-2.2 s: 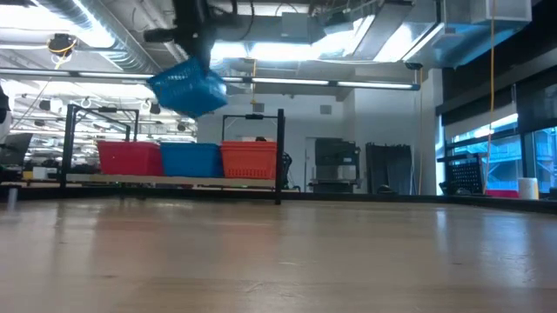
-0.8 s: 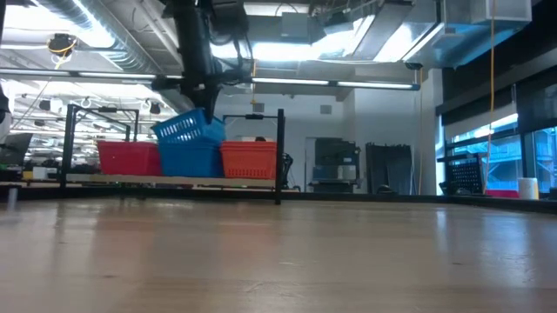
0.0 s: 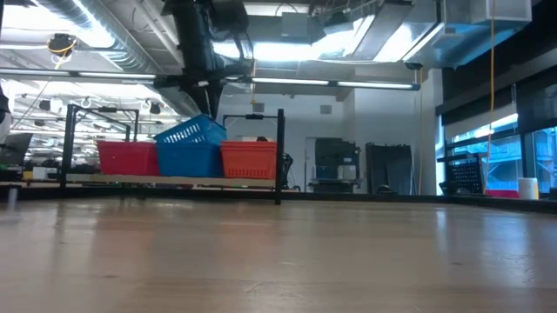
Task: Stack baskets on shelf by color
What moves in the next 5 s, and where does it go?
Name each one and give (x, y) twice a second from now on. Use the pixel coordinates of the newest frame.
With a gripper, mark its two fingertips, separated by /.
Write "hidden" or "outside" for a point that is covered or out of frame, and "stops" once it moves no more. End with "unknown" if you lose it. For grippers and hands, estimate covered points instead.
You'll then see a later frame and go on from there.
blue plastic basket: (191, 136) (191, 136) (190, 136) (190, 136) (189, 144) (187, 155) stops
left gripper: (211, 121)/(215, 120) (224, 104)/(230, 103) (218, 124)/(223, 123) (218, 115)/(221, 114) (214, 122)/(217, 121) (212, 125)/(215, 125) outside outside outside outside outside

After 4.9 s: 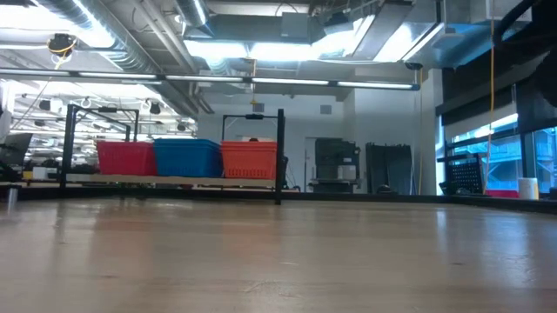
red plastic basket: hidden (507, 71) (437, 79) (351, 53) (362, 43) (344, 38) (331, 30) (326, 23) (326, 20) (324, 19) (321, 15)
left gripper: outside outside outside outside (264, 11)/(275, 7) outside outside outside outside (280, 3)/(291, 0) (285, 8)/(289, 5)
right gripper: outside (474, 42)/(479, 43) (413, 57)/(416, 57) (345, 40)/(348, 41) (348, 29)/(352, 30) (338, 22)/(341, 23) (330, 11)/(333, 12) (326, 3)/(330, 3) outside outside outside

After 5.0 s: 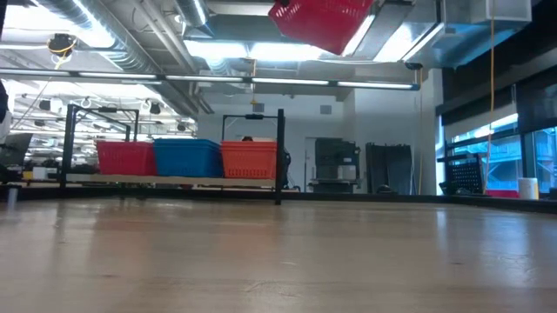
red plastic basket: (321, 15) (321, 13) (319, 18) (283, 32) (208, 47) (149, 70) (162, 85) (147, 90) (130, 105) (139, 121) (146, 124)
left gripper: (285, 8)/(289, 5) (284, 8)/(288, 6) (282, 10)/(286, 8) (251, 19)/(254, 17) (185, 30)/(188, 30) (141, 52)/(144, 51) (142, 67)/(144, 66) (142, 73)/(145, 73) (143, 89)/(146, 88) (155, 108)/(157, 107) (160, 111)/(163, 110)

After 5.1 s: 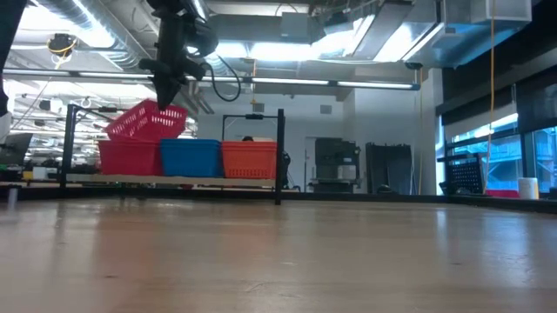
red plastic basket: (146, 124) (141, 138) (138, 143) (138, 143) (137, 144) (133, 149) (130, 153) stops
left gripper: (161, 111)/(164, 110) (160, 104)/(164, 102) (171, 102)/(174, 101) (169, 111)/(171, 110) (163, 125)/(166, 124) (161, 130)/(164, 129) (164, 125)/(167, 125) (188, 84)/(192, 83) outside outside outside

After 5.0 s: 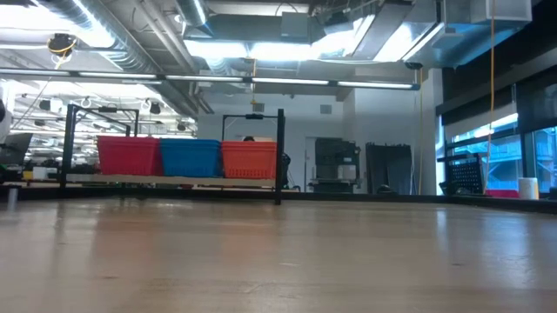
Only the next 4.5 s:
left gripper: outside outside outside (142, 28)/(141, 25) (156, 68)/(156, 65) stops
right gripper: outside outside outside outside (473, 10)/(475, 8) (465, 50)/(466, 47) (463, 58)/(464, 55) stops

